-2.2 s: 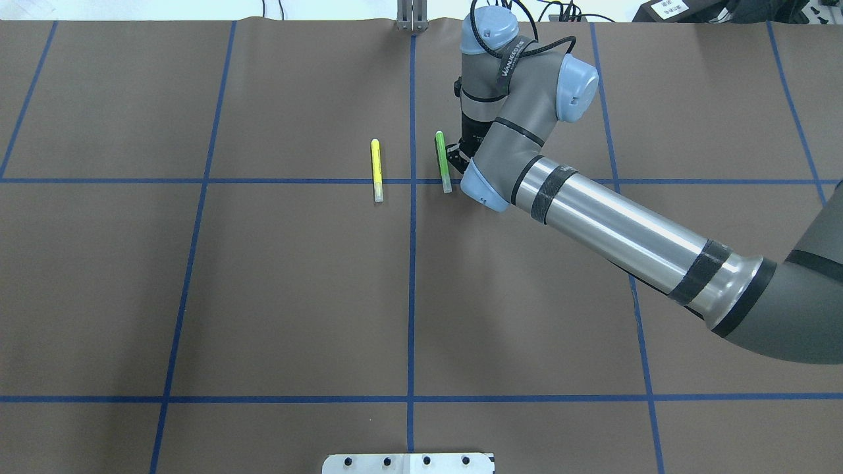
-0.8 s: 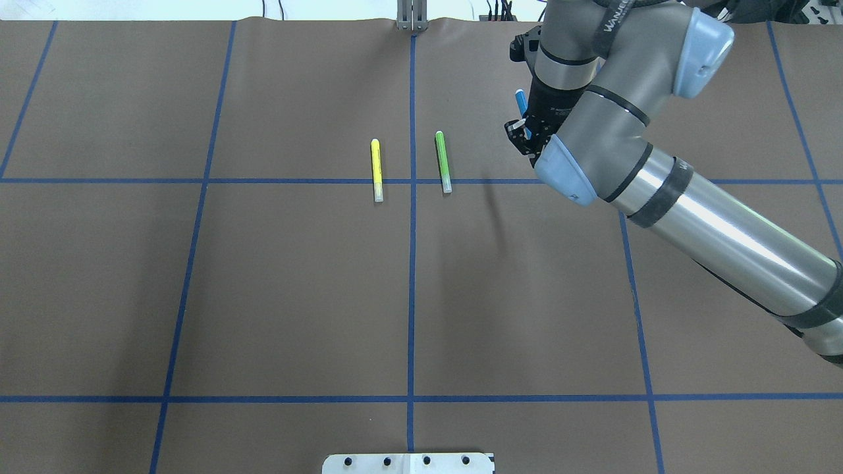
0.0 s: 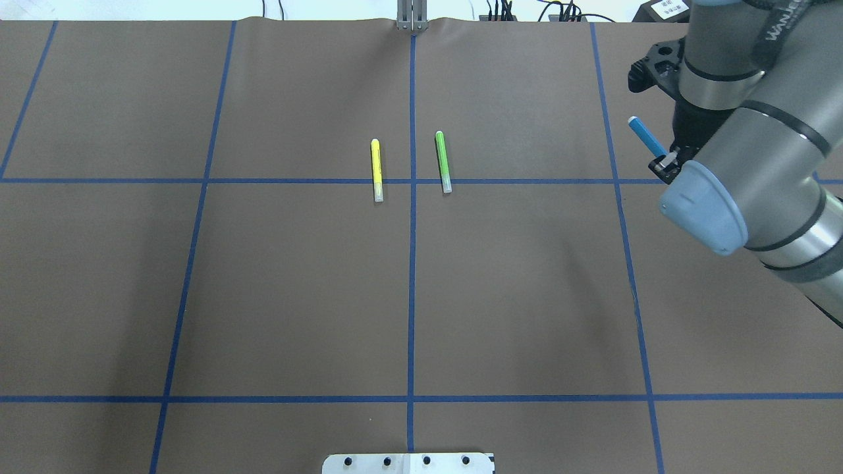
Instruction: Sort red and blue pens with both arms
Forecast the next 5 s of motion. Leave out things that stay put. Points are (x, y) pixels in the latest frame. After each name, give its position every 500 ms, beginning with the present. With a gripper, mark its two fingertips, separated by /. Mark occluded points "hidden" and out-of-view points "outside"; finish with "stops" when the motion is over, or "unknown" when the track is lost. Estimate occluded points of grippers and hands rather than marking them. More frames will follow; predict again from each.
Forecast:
blue pen: (657, 149) (745, 195) (812, 229) (838, 238) hidden hidden hidden hidden hidden hidden hidden
robot's right gripper: (684, 195)/(694, 190) (784, 238)/(793, 231) outside outside outside outside outside outside outside outside outside

